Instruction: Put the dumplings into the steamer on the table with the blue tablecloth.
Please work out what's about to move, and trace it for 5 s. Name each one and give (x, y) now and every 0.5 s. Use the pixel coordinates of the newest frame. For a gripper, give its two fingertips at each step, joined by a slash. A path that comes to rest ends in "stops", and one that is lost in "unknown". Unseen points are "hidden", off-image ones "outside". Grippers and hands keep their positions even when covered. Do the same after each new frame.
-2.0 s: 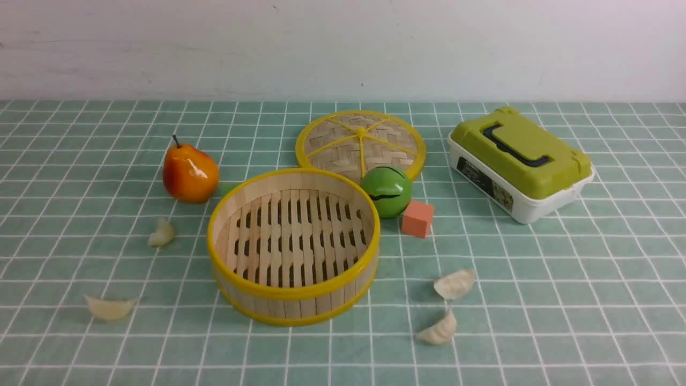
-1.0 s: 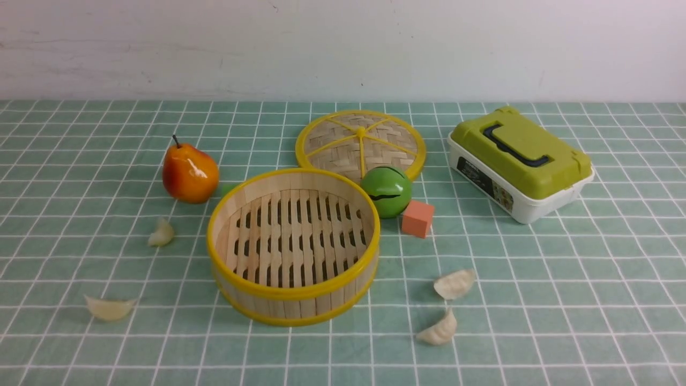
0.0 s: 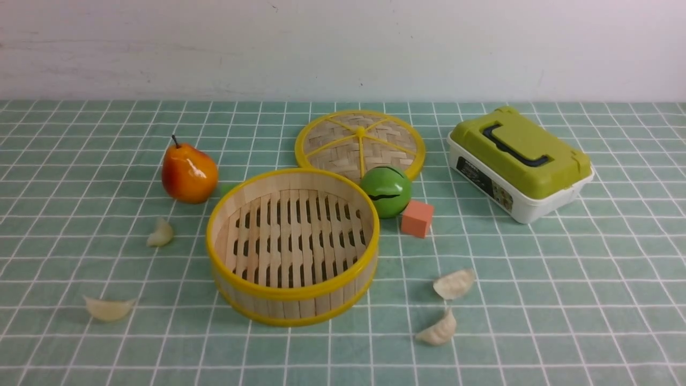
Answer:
pale green dumpling: (162, 234) (162, 234) (162, 234) (162, 234) (159, 229) (180, 223) (245, 221) (276, 223) stops
robot's left gripper: outside outside (80, 250)/(80, 250) (146, 206)/(164, 204) (161, 232)/(178, 232) (155, 170)/(172, 168) (274, 200)/(289, 199) (251, 189)/(283, 186) (118, 263)/(147, 253) (94, 304)/(132, 276) (109, 300)/(130, 287)
robot's right gripper: outside outside (662, 382)/(664, 382) outside outside outside outside/(608, 384) outside/(609, 385) outside/(600, 384) stops

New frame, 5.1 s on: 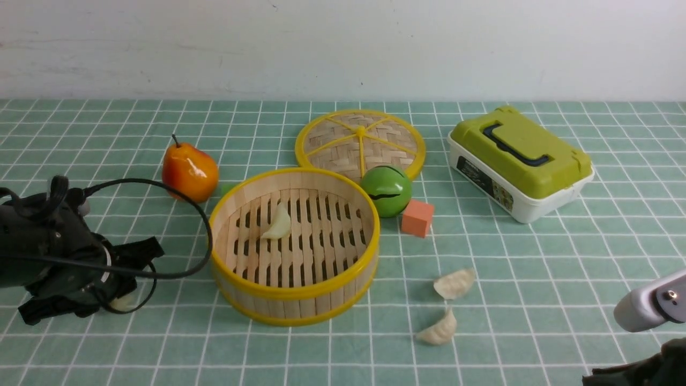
pale green dumpling: (118, 299) (117, 294) (117, 297) (166, 273) (293, 204) (299, 211) (305, 218) (308, 221) (308, 221) hidden hidden
white dumpling: (438, 329) (438, 329) (438, 329) (438, 329) (438, 329) (438, 329) (438, 329) (438, 329) (423, 323) (372, 303) (321, 283)
robot's left gripper: (112, 296)/(126, 288) (120, 246)/(120, 246) (92, 299)/(125, 285) (109, 282)/(132, 273) (288, 198)/(309, 197) (305, 227)/(334, 227) (282, 124)/(321, 125) (105, 163)/(158, 168) outside/(14, 357) outside (7, 384)/(7, 384)
robot's right gripper: outside/(598, 384) outside/(598, 383) outside/(598, 383) outside/(598, 381) (586, 375)/(597, 369) (586, 373)/(598, 367) (525, 322)/(556, 319) (433, 325)/(461, 329) (418, 323)/(443, 328) (416, 325)/(431, 324) (277, 233)/(291, 231)

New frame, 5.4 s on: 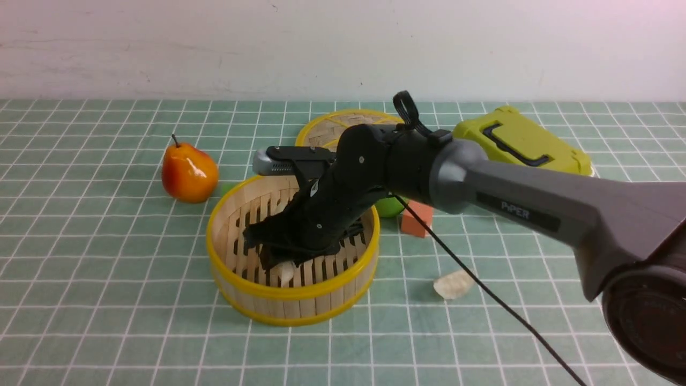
white dumpling: (454, 284) (454, 284) (454, 284) (449, 290) (433, 296) (394, 291) (397, 271) (398, 273) (376, 274) (322, 261) (311, 259)
robot's right gripper: (265, 259)/(294, 256) (425, 178)/(467, 167) (435, 263)/(476, 267) (434, 272)/(465, 277) (433, 282)/(454, 281) (396, 197)/(398, 197) (336, 218)/(338, 217) (394, 272)/(421, 256) (401, 282)/(414, 276) (307, 220)/(321, 214) (309, 233)/(337, 224)

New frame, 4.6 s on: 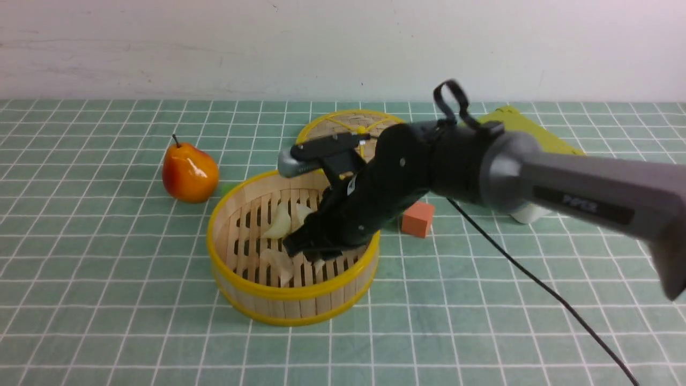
robot's right gripper: (307, 247)/(320, 241) (329, 190)/(357, 181) (650, 82)/(650, 82) outside outside outside outside stops

